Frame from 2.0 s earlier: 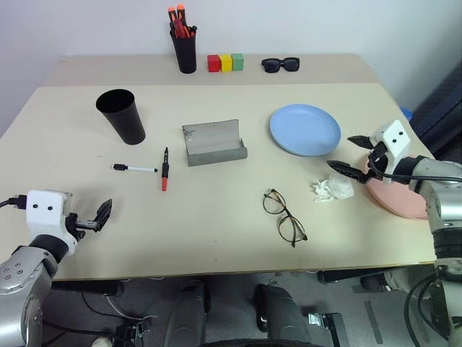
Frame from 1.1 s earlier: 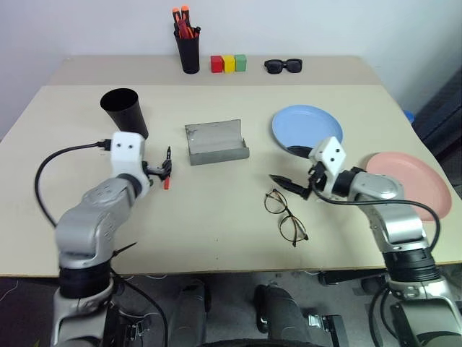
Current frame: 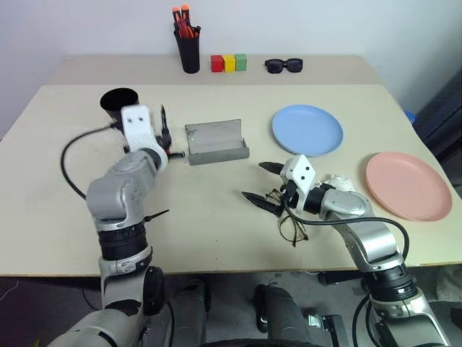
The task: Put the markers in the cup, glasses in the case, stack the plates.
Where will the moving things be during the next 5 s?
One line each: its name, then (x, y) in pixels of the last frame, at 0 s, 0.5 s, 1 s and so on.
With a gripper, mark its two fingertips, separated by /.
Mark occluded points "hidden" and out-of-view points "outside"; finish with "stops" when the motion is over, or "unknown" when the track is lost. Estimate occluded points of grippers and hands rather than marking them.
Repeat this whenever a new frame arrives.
black marker with red cap: (165, 132) hidden hidden hidden (126, 106) (126, 106) (126, 106) hidden hidden (126, 106) (126, 106)
white marker with black cap: hidden (144, 155) (144, 155) hidden hidden hidden hidden (95, 42) hidden (136, 116) (136, 116)
left gripper: (166, 130)/(162, 129) (145, 85)/(135, 85) (131, 64)/(114, 64) (154, 103)/(120, 104) (148, 135)/(124, 138) (137, 137)/(122, 140) (126, 140)/(119, 141) (105, 56)/(98, 56) (137, 78)/(120, 76) (209, 119)/(186, 108) (222, 161)/(209, 147)
right gripper: (241, 192)/(258, 164) (237, 188)/(254, 160) (232, 184)/(249, 155) (233, 183)/(250, 154) (233, 185)/(248, 155) (231, 188)/(246, 158) (230, 191)/(244, 160) (222, 179)/(237, 147) (228, 177)/(244, 147) (258, 186)/(270, 153) (279, 203)/(288, 170)

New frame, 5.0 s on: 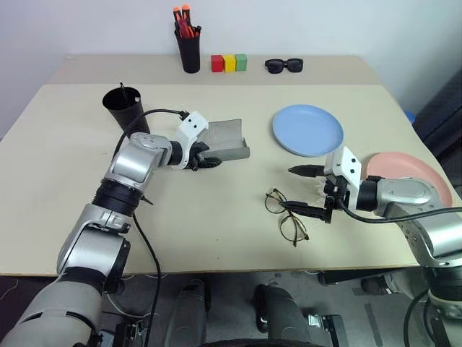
black marker with red cap: (126, 106) (126, 106) (126, 106) (126, 106) (126, 106) (118, 108) (110, 110) (110, 110) (110, 110) (117, 109) (117, 109)
white marker with black cap: (136, 116) (136, 116) (136, 116) (136, 116) (136, 116) (127, 119) (120, 121) (120, 121) (120, 121) (125, 119) (125, 119)
gray glasses case: (215, 143) (215, 149) (215, 167) (213, 179) (213, 179) (206, 179) (201, 180) (201, 180) (201, 180) (206, 179) (207, 192)
round tortoiseshell eyeglasses: (286, 217) (286, 217) (286, 217) (286, 217) (287, 215) (276, 192) (213, 170) (208, 175) (208, 175) (210, 173) hidden
blue plate: (307, 130) (307, 130) (307, 130) (307, 130) (307, 130) (300, 128) (293, 126) (293, 126) (293, 126) (297, 127) (297, 127)
crumpled white tissue: (334, 188) (334, 188) (334, 188) (334, 188) (334, 188) hidden (320, 182) (320, 182) (320, 182) hidden hidden
left gripper: (222, 161)/(209, 147) (217, 166)/(214, 163) (210, 180)/(206, 169) (204, 187)/(196, 164) (176, 228)/(167, 207) (175, 228)/(164, 210) (169, 224)/(155, 207) (169, 215)/(156, 200) (179, 142)/(173, 138) (201, 148)/(198, 145) (207, 178)/(204, 175)
right gripper: (279, 203)/(288, 170) (276, 204)/(287, 170) (277, 209)/(289, 182) (282, 218)/(297, 197) (282, 213)/(285, 208) (273, 192)/(275, 189) (212, 172)/(213, 166) (211, 183)/(208, 166) (223, 185)/(225, 158) (242, 192)/(248, 166) (249, 189)/(256, 166)

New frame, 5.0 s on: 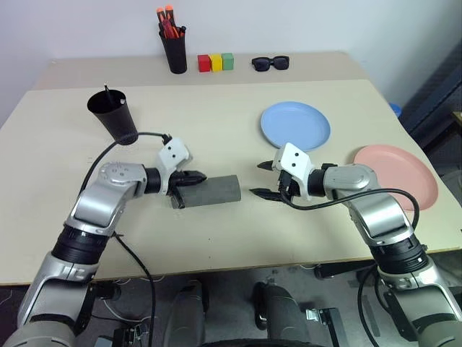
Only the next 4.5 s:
blue plate: (297, 127) (297, 127) (300, 119) (304, 110) (355, 147) (398, 175) stops
crumpled white tissue: hidden (323, 182) (322, 182) (321, 182) (322, 182) (323, 182) (330, 181) (353, 174) (381, 169) (383, 176)
left gripper: (207, 178)/(204, 175) (204, 173)/(201, 171) (209, 168)/(207, 165) (215, 177)/(213, 174) (232, 182)/(229, 179) (244, 187)/(241, 184) (243, 186)/(241, 183) (241, 186)/(238, 183) (203, 181)/(200, 178) (118, 171)/(114, 170)
right gripper: (249, 189)/(256, 166) (248, 186)/(256, 161) (276, 160)/(282, 145) (302, 137)/(307, 132) (346, 174)/(353, 159) (367, 189)/(378, 160) (330, 185)/(338, 169) (359, 171)/(362, 167) (366, 158)/(371, 150) (304, 145)/(316, 131)

